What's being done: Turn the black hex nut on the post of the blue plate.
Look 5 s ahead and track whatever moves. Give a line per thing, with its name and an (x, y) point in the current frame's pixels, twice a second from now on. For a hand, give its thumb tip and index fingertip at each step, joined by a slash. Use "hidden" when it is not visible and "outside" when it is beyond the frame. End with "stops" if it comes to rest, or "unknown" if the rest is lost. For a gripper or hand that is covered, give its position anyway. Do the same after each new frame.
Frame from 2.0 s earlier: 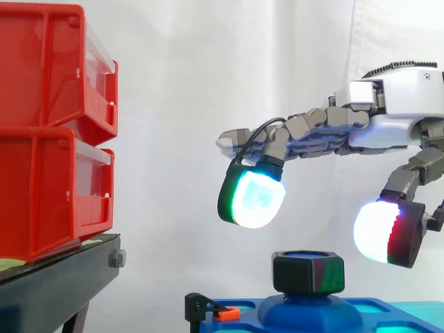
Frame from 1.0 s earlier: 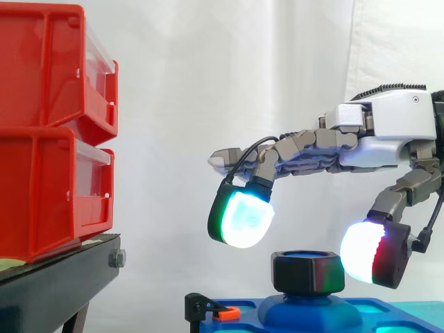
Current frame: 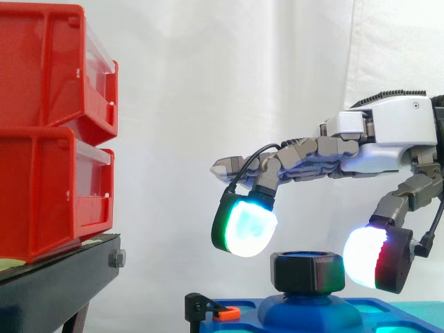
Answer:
five-fingered robot hand: (359, 278)/(245, 250) (360, 280)/(246, 254) (361, 282)/(247, 257) (361, 285)/(247, 261) (360, 287)/(246, 262) (359, 289)/(244, 263) (354, 317)/(238, 291) (353, 305)/(235, 279) (354, 297)/(239, 274) (356, 294)/(244, 275) (355, 292)/(246, 274)

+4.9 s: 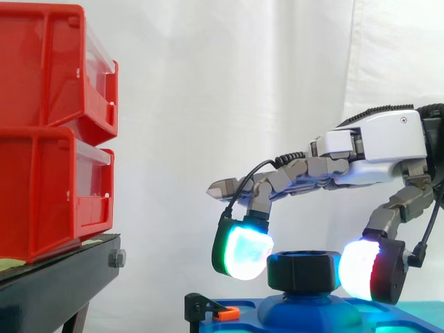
five-fingered robot hand: (354, 292)/(246, 274) (355, 289)/(247, 273) (372, 285)/(255, 271) (377, 283)/(260, 270) (390, 274)/(274, 265) (402, 274)/(287, 265) (416, 272)/(302, 267) (429, 269)/(316, 267) (439, 267)/(327, 267) (443, 269)/(339, 271) (443, 267)/(369, 270)

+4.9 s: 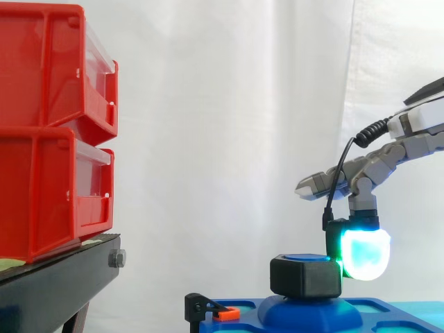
five-fingered robot hand: (443, 271)/(367, 275) (443, 253)/(375, 251) (443, 212)/(365, 204) (423, 173)/(313, 160) (374, 219)/(250, 201) (358, 255)/(239, 235) (355, 268)/(238, 245) (354, 278)/(238, 252) (346, 285)/(231, 257) (342, 300)/(227, 273) (342, 305)/(229, 278)

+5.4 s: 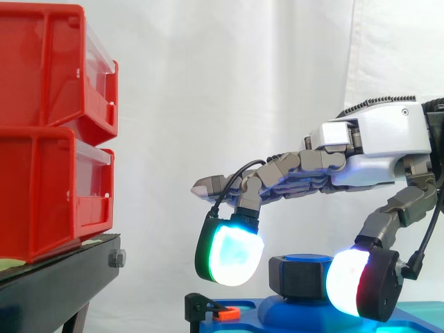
five-fingered robot hand: (342, 306)/(231, 280) (341, 302)/(231, 277) (344, 301)/(234, 278) (351, 301)/(242, 282) (355, 302)/(246, 284) (360, 289)/(250, 273) (370, 287)/(257, 273) (383, 290)/(264, 274) (394, 284)/(274, 272) (406, 282)/(286, 272) (421, 283)/(301, 275)

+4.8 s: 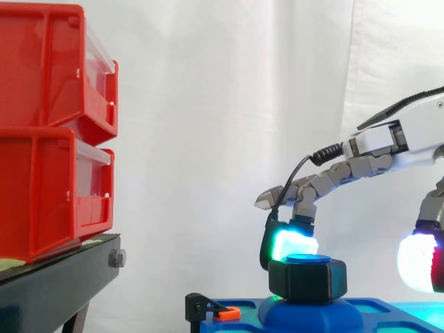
five-fingered robot hand: (416, 284)/(293, 275) (428, 280)/(312, 275) (442, 281)/(330, 282) (435, 255)/(325, 256) (428, 230)/(319, 230) (408, 207)/(301, 202) (374, 216)/(266, 199) (355, 253)/(245, 227) (350, 262)/(241, 232) (342, 287)/(231, 259) (346, 291)/(235, 264)

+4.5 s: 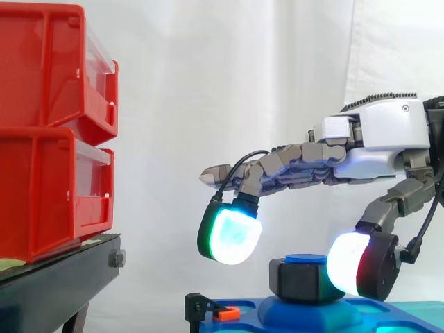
five-fingered robot hand: (342, 287)/(231, 259) (346, 291)/(235, 264) (350, 295)/(238, 269) (354, 300)/(242, 275) (359, 303)/(245, 278) (363, 306)/(248, 282) (375, 298)/(259, 278) (391, 285)/(277, 271) (409, 280)/(295, 268) (429, 275)/(314, 265) (439, 272)/(325, 267)

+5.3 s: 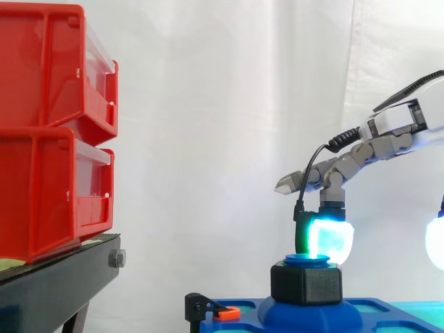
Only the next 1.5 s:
five-fingered robot hand: (443, 266)/(332, 263) (421, 237)/(311, 229) (397, 208)/(290, 196) (383, 190)/(277, 176)

